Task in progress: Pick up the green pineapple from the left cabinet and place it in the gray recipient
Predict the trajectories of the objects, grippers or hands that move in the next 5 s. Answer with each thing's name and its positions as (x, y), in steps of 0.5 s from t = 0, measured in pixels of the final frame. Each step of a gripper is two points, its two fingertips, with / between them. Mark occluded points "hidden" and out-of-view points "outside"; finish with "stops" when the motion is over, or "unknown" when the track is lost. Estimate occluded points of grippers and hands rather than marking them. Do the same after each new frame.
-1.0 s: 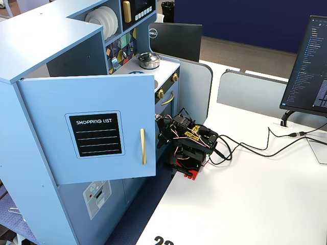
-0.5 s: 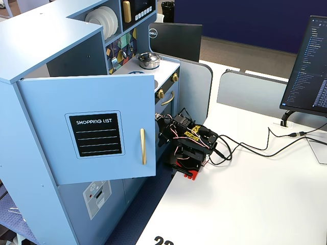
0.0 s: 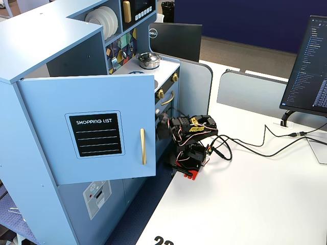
green toy pineapple: hidden hidden hidden hidden hidden (138, 73) (128, 70) hidden hidden hidden hidden
black robot gripper: (148, 143)/(146, 140) (134, 140)/(131, 129) (124, 142)/(120, 130) (111, 142)/(109, 135) (126, 137)/(124, 129) (132, 80)/(137, 74) (123, 79)/(124, 72) (120, 84)/(120, 72) (143, 110)/(145, 101) (154, 144)/(152, 142) (158, 148)/(156, 146)

